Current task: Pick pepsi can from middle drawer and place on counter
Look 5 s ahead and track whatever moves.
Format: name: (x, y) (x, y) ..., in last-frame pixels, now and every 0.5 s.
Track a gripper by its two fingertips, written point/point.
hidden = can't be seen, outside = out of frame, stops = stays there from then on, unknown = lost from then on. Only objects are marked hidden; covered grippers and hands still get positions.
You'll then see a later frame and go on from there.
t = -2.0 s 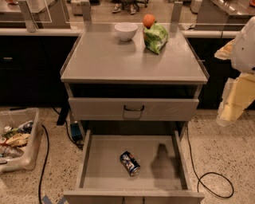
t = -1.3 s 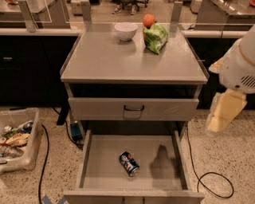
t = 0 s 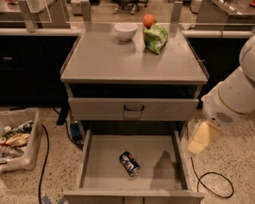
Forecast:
robot gripper: (191, 154)/(202, 99) (176, 155)/(190, 106) (167, 158)/(182, 111) (145, 164)/(160, 125) (134, 166)/(149, 133) (128, 167)/(143, 137) (124, 169)/(139, 140) (119, 174)/(133, 147) (118, 178)/(131, 153) (119, 182)/(132, 158) (118, 182)/(132, 157)

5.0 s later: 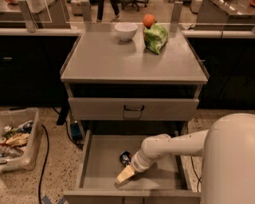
blue pepsi can: (129, 164) (125, 165) (125, 165) (122, 167) (119, 169) (119, 169) (119, 169) (120, 166) (122, 159) (126, 155) (128, 155)
robot gripper: (118, 182)/(132, 157) (111, 180)/(126, 156) (109, 179)/(123, 156) (111, 177)/(121, 160) (114, 175)/(121, 163) (114, 175)/(121, 163) (114, 175)/(121, 163) (115, 171)/(121, 159) (117, 165)/(123, 153) (121, 162)/(127, 149) (123, 162)/(129, 149)

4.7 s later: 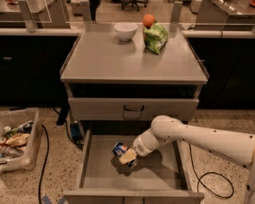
blue pepsi can: (126, 155) (129, 155) (135, 149) (136, 143) (138, 134) (139, 120) (139, 109) (141, 98) (144, 77) (147, 56) (148, 47)
robot gripper: (121, 162)/(127, 149) (125, 162)/(131, 149) (130, 157)/(135, 143) (131, 150)/(137, 137) (132, 141)/(138, 128) (133, 127)/(139, 114) (133, 117)/(139, 103) (134, 106)/(141, 93) (138, 84)/(143, 73) (141, 62)/(146, 53) (142, 53)/(147, 44)

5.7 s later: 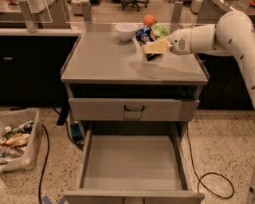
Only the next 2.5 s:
blue pepsi can: (149, 43) (146, 56) (142, 59) stops
robot gripper: (143, 49)/(148, 41) (141, 61)/(146, 52) (137, 63)/(143, 55) stops

